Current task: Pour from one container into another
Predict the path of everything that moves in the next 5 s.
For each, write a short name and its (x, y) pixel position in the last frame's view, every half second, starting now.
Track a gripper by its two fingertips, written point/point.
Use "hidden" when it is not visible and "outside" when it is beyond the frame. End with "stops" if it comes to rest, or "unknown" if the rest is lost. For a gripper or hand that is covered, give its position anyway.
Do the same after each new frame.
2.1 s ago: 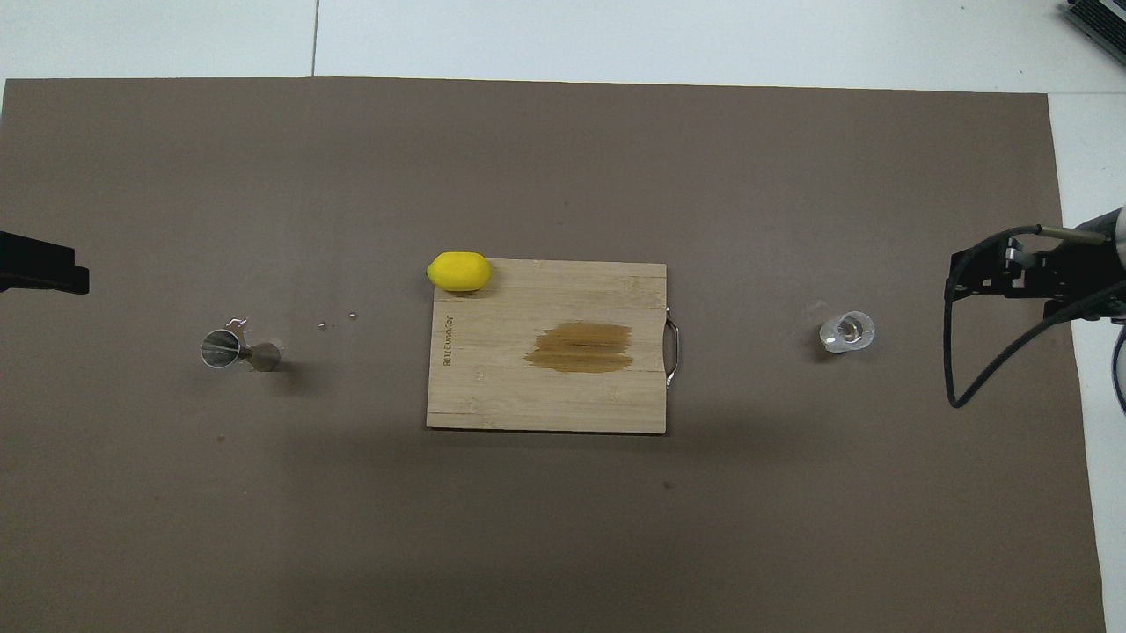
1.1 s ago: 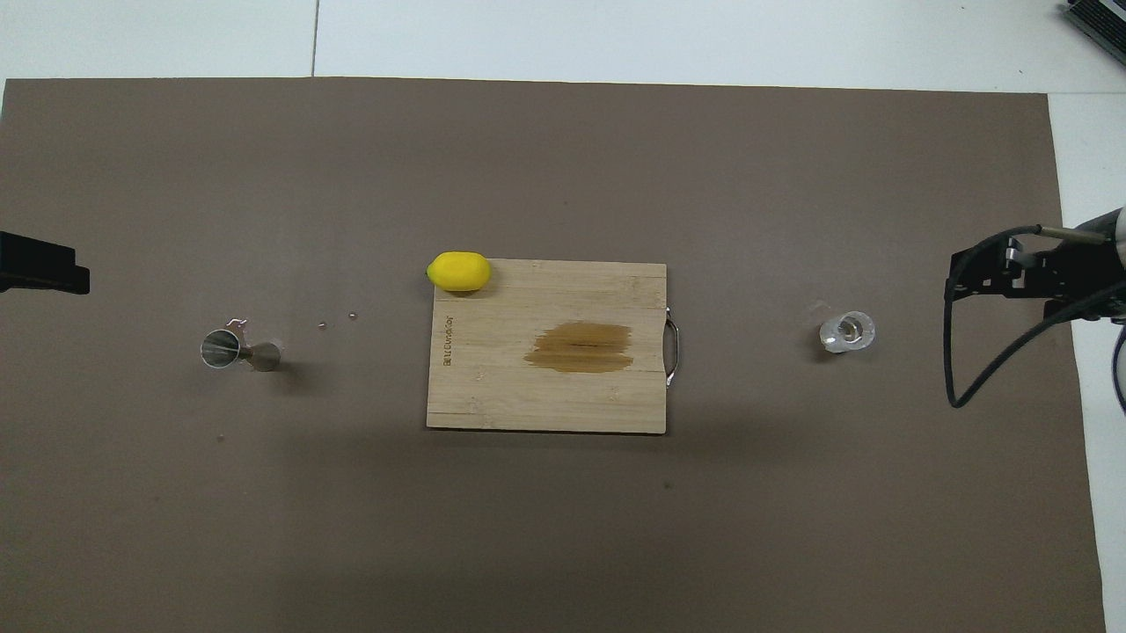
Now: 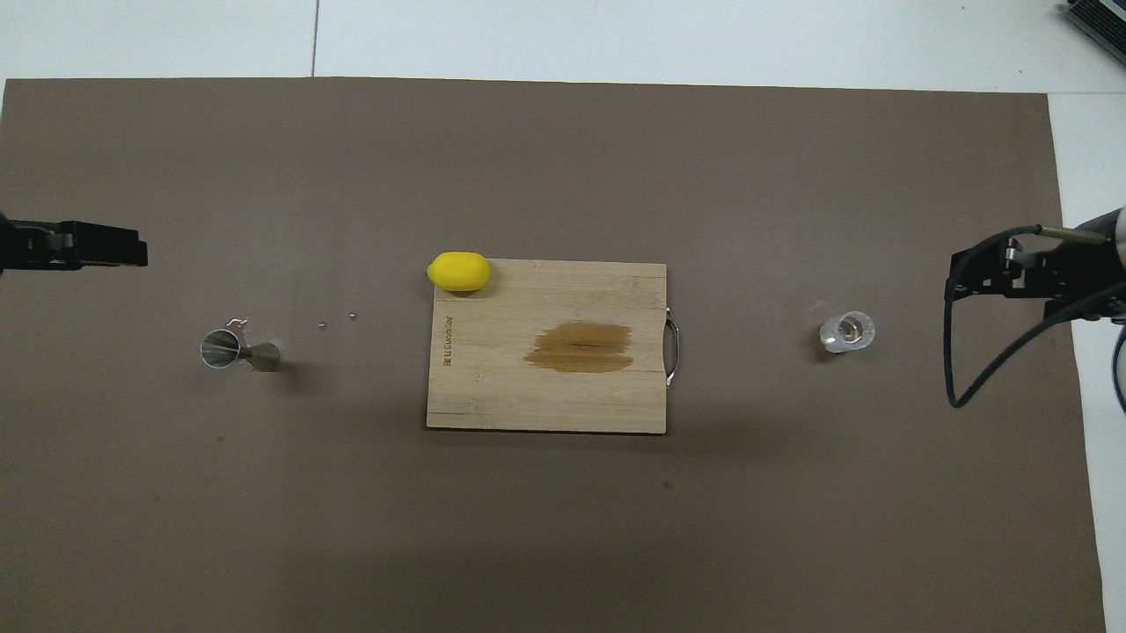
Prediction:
robot's left gripper: (132, 252)/(31, 257) (203, 272)/(114, 273) (202, 271)/(116, 271) (224, 277)/(140, 265) (263, 293)/(181, 276) (195, 297)/(126, 269) (130, 298)/(83, 256) (124, 297)/(94, 252) (143, 324)/(119, 263) (176, 355)/(153, 290) (207, 369)/(189, 304)

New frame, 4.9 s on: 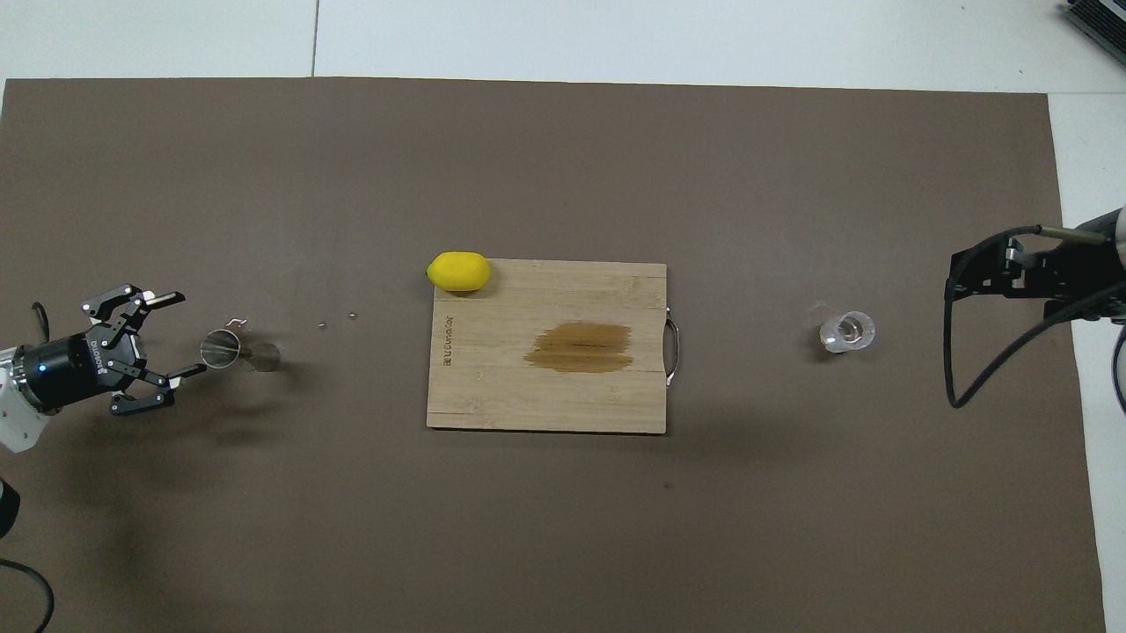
steel jigger: (237, 352) (237, 352) (237, 352) (237, 352) (240, 350) (267, 341) (354, 332) (477, 329) (565, 323) (597, 318) (603, 324)
robot's left gripper: (206, 368)/(188, 302) (219, 379)/(202, 315) (230, 382)/(214, 318) (233, 379)/(217, 317) (242, 360)/(234, 326) (268, 348)/(260, 312) (348, 340)/(343, 303) (488, 327)/(481, 290) (593, 340)/(579, 306) (627, 332)/(611, 299) (625, 334)/(610, 300)

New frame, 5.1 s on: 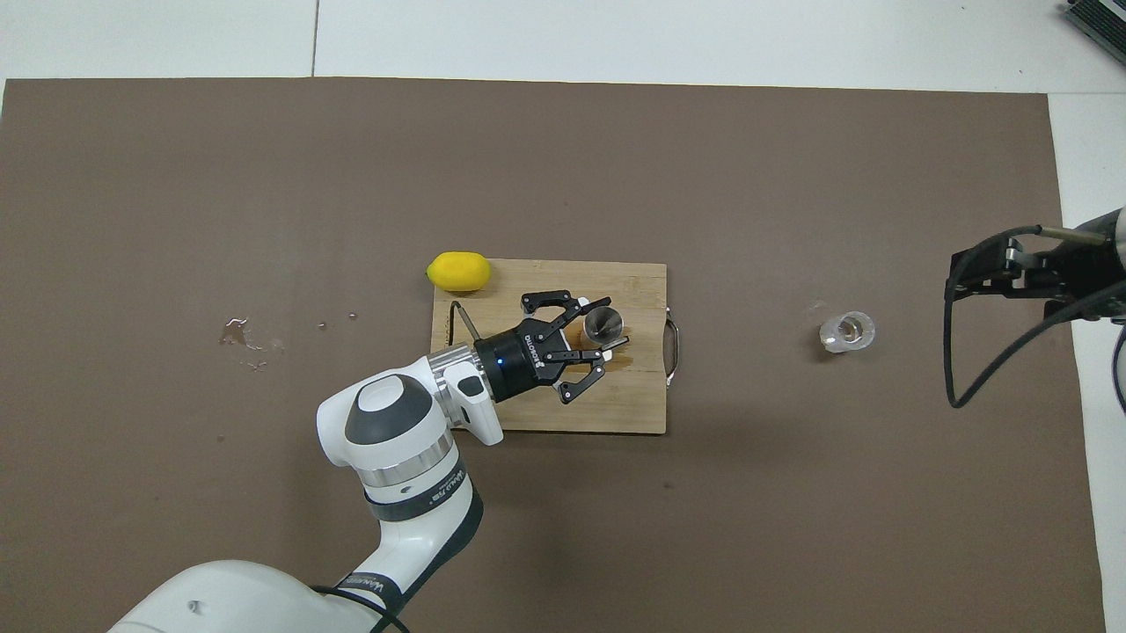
robot's left gripper: (624, 333)/(608, 299) (618, 339)/(598, 296) (601, 341)/(570, 281) (564, 338)/(536, 277) (484, 348)/(466, 280) (364, 373)/(363, 302) (216, 404)/(232, 328) (144, 407)/(166, 327) (76, 404)/(82, 317) (98, 368)/(62, 307) (106, 355)/(29, 336)
robot's right gripper: (1046, 312)/(952, 291) (1046, 312)/(952, 291) (1046, 312)/(952, 291) (1046, 312)/(952, 291) (1035, 332)/(940, 313) (969, 320)/(889, 306) (959, 340)/(898, 298) (946, 335)/(926, 271) (901, 341)/(895, 279) (868, 362)/(861, 302) (851, 358)/(846, 302)

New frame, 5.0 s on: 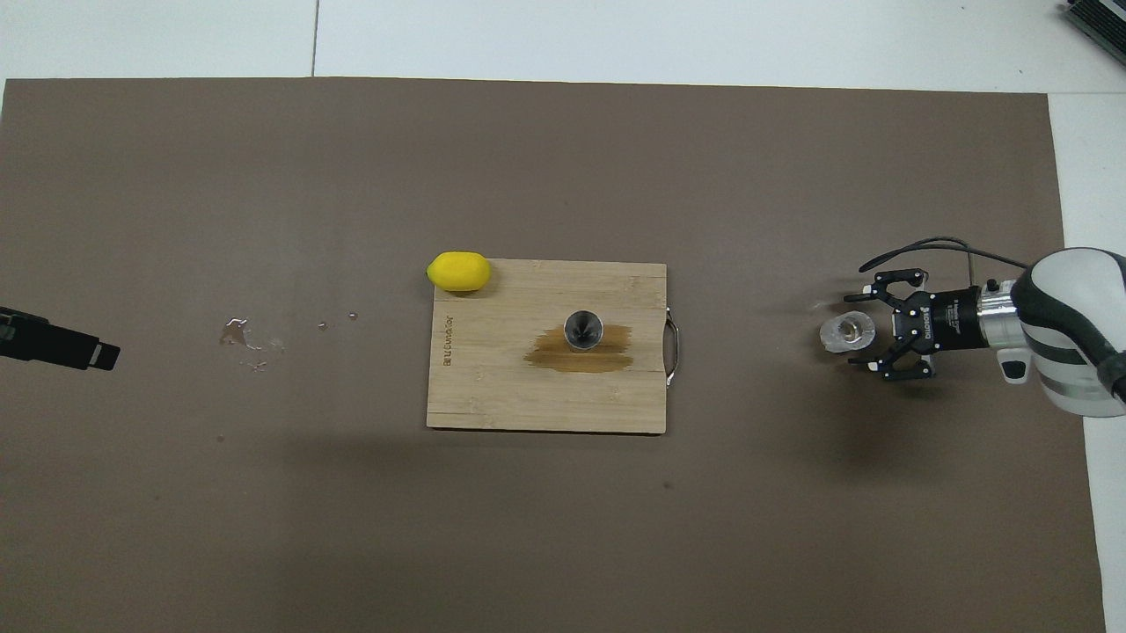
small clear glass: (846, 332) (847, 330) (837, 320) (771, 301) (695, 286) (646, 285) (614, 302) hidden hidden hidden (655, 299)
robot's left gripper: (106, 355)/(29, 336) (108, 332)/(15, 319) (105, 330)/(12, 318) (104, 327)/(10, 317) (124, 318)/(29, 311) (135, 313)/(38, 306) (137, 296)/(42, 289) (132, 285)/(37, 279) stops
robot's right gripper: (851, 358)/(846, 302) (838, 353)/(833, 301) (831, 335)/(829, 302) (758, 321)/(755, 285) (682, 308)/(680, 271) (627, 309)/(624, 271) (622, 323)/(612, 287) (628, 332)/(613, 297) (628, 330)/(613, 295) (628, 328)/(619, 292) (671, 323)/(663, 288)

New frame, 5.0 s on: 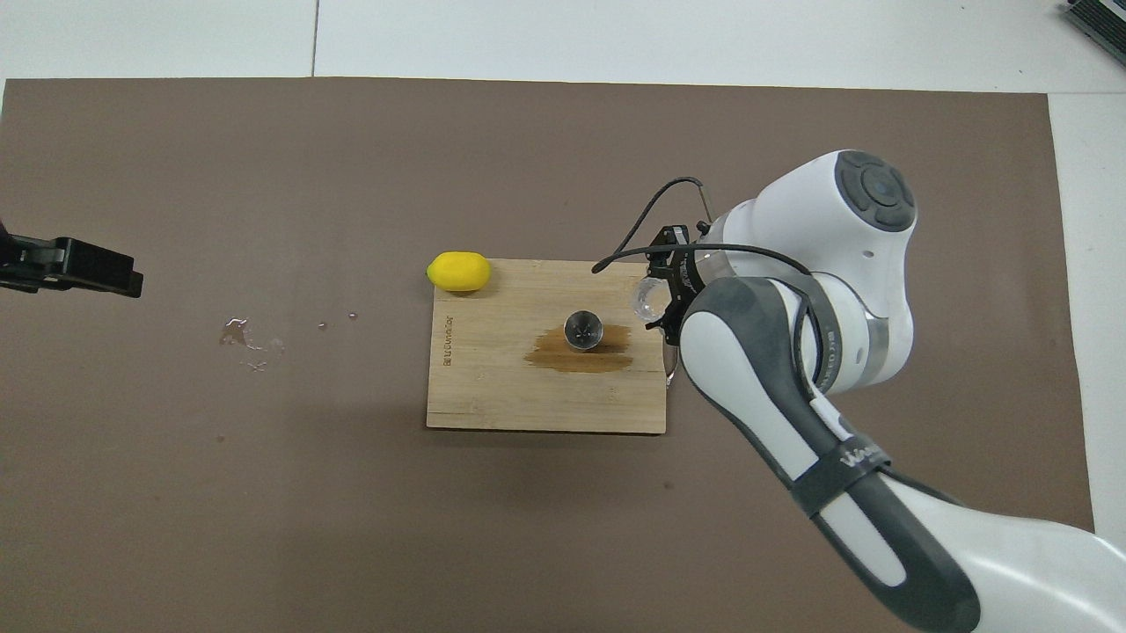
small clear glass: (655, 299) (728, 304) (830, 324) (846, 325) stops
robot's left gripper: (130, 283)/(33, 280) (130, 283)/(33, 280) (130, 283)/(33, 280) (129, 283)/(33, 280) (129, 283)/(33, 280) (129, 283)/(32, 280) (120, 283)/(22, 281) (112, 283)/(12, 281) stops
robot's right gripper: (671, 323)/(663, 288) (765, 329)/(758, 296) (821, 343)/(814, 310) (831, 344)/(825, 311) (859, 355)/(850, 295) (895, 360)/(876, 297) (876, 358)/(823, 310) (937, 301)/(862, 275) (1016, 280)/(928, 253) (1021, 285)/(931, 262) (1018, 287)/(929, 264)

